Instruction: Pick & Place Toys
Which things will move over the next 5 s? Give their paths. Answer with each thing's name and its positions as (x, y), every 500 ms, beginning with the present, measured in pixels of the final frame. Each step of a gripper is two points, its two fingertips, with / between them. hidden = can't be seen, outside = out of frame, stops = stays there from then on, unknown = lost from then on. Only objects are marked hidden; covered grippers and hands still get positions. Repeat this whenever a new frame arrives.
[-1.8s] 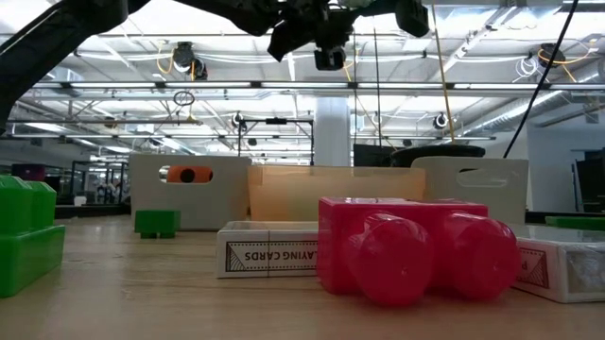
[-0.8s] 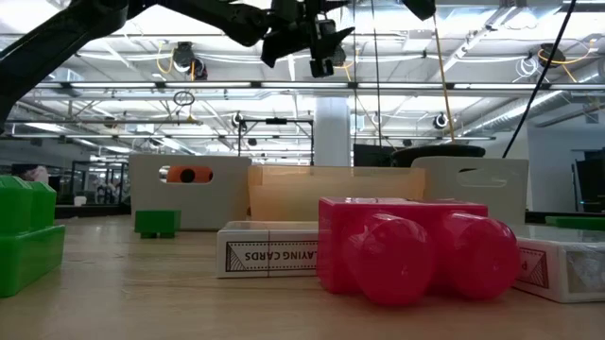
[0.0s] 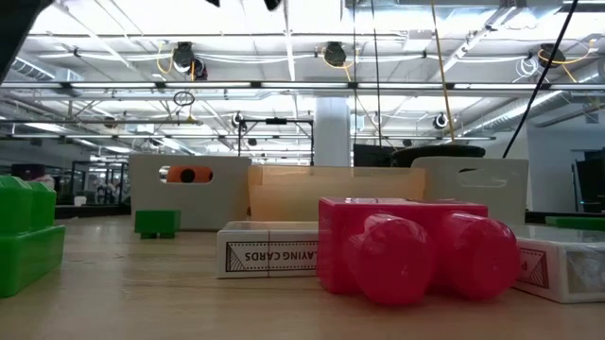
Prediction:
pale green toy block: hidden (337, 84) (324, 111) (320, 158) hidden hidden hidden hidden hidden hidden hidden
robot's right gripper: outside (344, 71)/(346, 81) (332, 107)/(332, 118) (334, 159)/(334, 168) (329, 188)/(331, 195) (329, 191)/(331, 197) (335, 205)/(336, 210) (331, 208)/(332, 211) (330, 207)/(331, 211) (330, 207)/(331, 211) (318, 146)/(321, 155)

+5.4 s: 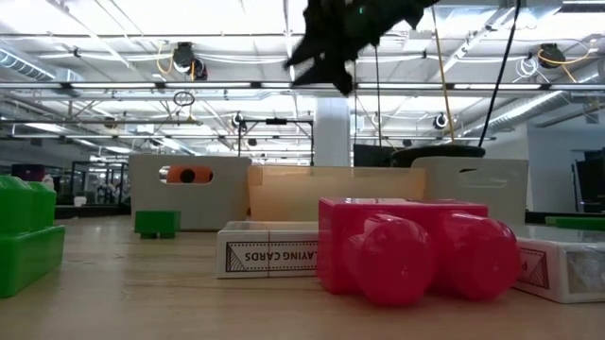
robot's left gripper: outside outside outside outside outside outside outside (177, 18)/outside (86, 82)/(139, 36) outside/(29, 114) outside/(63, 202)
robot's right gripper: (286, 60)/(292, 78) outside outside outside outside outside outside outside/(552, 22) outside/(570, 59) (575, 27)/(538, 90) (579, 42)/(542, 100)

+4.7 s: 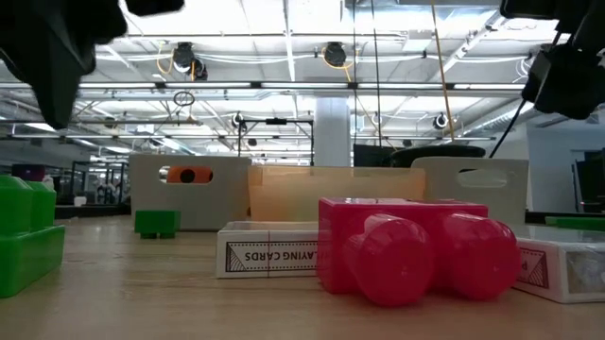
green two-stud toy block: (17, 236) (9, 236) (1, 236) (0, 236) (0, 236) (0, 236) (0, 236) (0, 236) (22, 217) (142, 123) (265, 66)
robot's left gripper: outside/(58, 137) outside/(63, 214) outside/(24, 226) (81, 153)/(114, 131) (20, 63)/outside (89, 70)/outside (47, 168)/outside (13, 250)/outside (16, 264)/outside (140, 112)/(106, 97) (263, 83)/(268, 66)
robot's right gripper: (577, 40)/(542, 99) (579, 42)/(542, 100) (580, 44)/(542, 99) (580, 45)/(542, 99) (526, 61)/(505, 105) (452, 76)/(453, 113) (435, 77)/(441, 112) (436, 78)/(441, 113) (437, 78)/(442, 113) (426, 83)/(432, 116) (394, 53)/(397, 81)

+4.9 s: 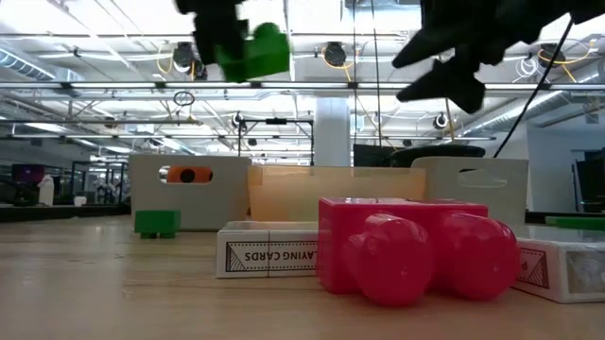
green two-stud toy block: (251, 55) (318, 111) (304, 142) (287, 155) (277, 170) (277, 176) (282, 196) (282, 196) (282, 196) (282, 196) (284, 202)
robot's left gripper: (240, 80)/(238, 62) (319, 126)/(339, 114) (289, 152)/(310, 147) (273, 169)/(295, 167) (257, 180)/(279, 179) (257, 186)/(278, 185) (261, 202)/(283, 202) stops
robot's right gripper: (394, 58)/(398, 90) (438, 43)/(436, 60) (443, 49)/(441, 63) (446, 56)/(444, 69) (446, 57)/(444, 69) (446, 57)/(444, 69) (448, 61)/(446, 73) (451, 76)/(448, 88) stops

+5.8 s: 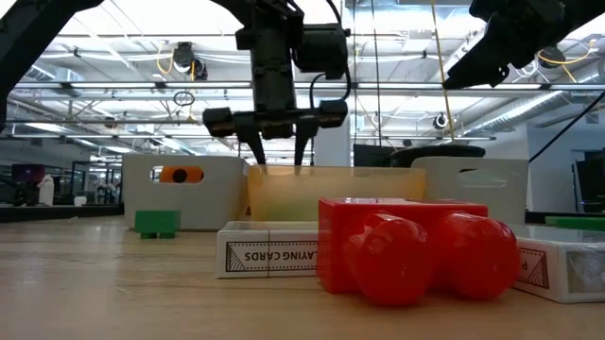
flat green toy piece: (580, 224) (580, 224) (580, 224) (580, 224) (580, 224) (580, 224) (580, 224) (580, 224) (582, 212) (570, 208) (549, 214)
robot's left gripper: (260, 180)/(289, 178) (351, 107)/(371, 88) outside outside outside outside outside outside outside outside outside
robot's right gripper: (448, 70)/(444, 82) (446, 67)/(442, 79) (451, 55)/(445, 74) outside/(446, 36) (603, 46)/(565, 96) outside outside outside outside outside outside

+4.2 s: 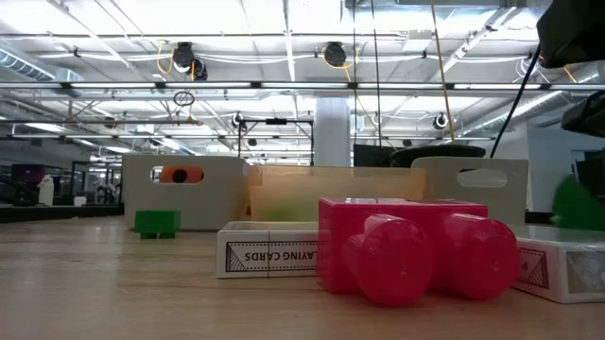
flat green toy piece: (582, 204) (561, 210) (540, 216) (519, 222) stops
blue toy block: hidden hidden hidden hidden hidden hidden hidden hidden hidden (359, 38) (388, 140)
robot's left gripper: outside outside outside outside outside outside outside outside outside (348, 44)/(354, 31) (376, 141)/(387, 131)
robot's right gripper: outside outside (527, 89)/(520, 104) outside outside outside outside outside outside outside/(385, 5) outside

